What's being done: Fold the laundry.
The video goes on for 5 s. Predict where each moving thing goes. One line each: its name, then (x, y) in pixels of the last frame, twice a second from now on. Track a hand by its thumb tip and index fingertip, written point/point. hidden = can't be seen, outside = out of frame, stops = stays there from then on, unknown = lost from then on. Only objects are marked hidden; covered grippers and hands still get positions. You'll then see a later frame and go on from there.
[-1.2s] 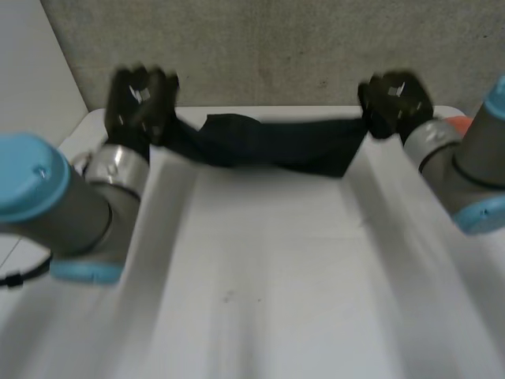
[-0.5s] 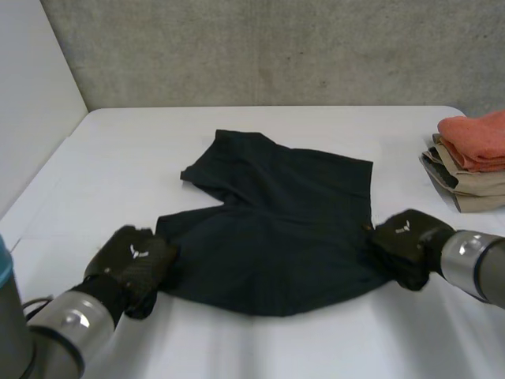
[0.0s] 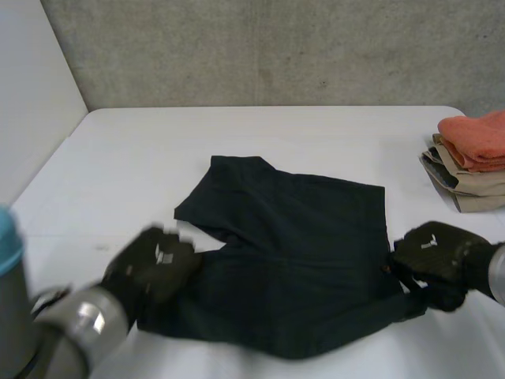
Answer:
dark shorts: (286, 259) (294, 208) (294, 207) (294, 206) (295, 212) (297, 219) (298, 224) (297, 226) (294, 226) (290, 220) (316, 202)
left robot hand: (189, 272)/(195, 251) (223, 144)/(230, 122) (220, 160)/(230, 128) (218, 175)/(230, 133) (230, 178)/(247, 124) (247, 178)/(269, 111) (260, 197)/(279, 140) (260, 216)/(279, 169) (257, 204)/(298, 121) (264, 207)/(318, 111) (264, 209)/(317, 113)
right robot hand: (402, 284)/(387, 265) (391, 174)/(379, 156) (391, 192)/(381, 174) (391, 211)/(384, 192) (374, 206)/(363, 170) (353, 195)/(336, 138) (341, 209)/(323, 146) (346, 222)/(328, 163) (335, 213)/(318, 159) (307, 229)/(295, 199) (330, 201)/(319, 174)

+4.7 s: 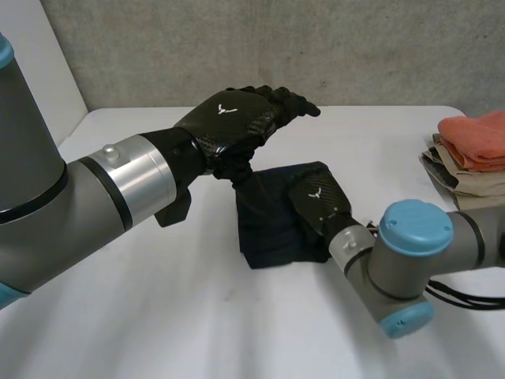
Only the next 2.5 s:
dark shorts: (287, 215) (335, 194) (423, 120) (486, 126) (493, 132) (494, 150)
left robot hand: (264, 207)/(318, 112) (264, 210)/(316, 114) (266, 211)/(319, 113) (271, 212)/(324, 112) (273, 216)/(326, 118) (275, 214)/(330, 110)
right robot hand: (304, 217)/(293, 192) (347, 189)/(336, 162) outside outside outside outside

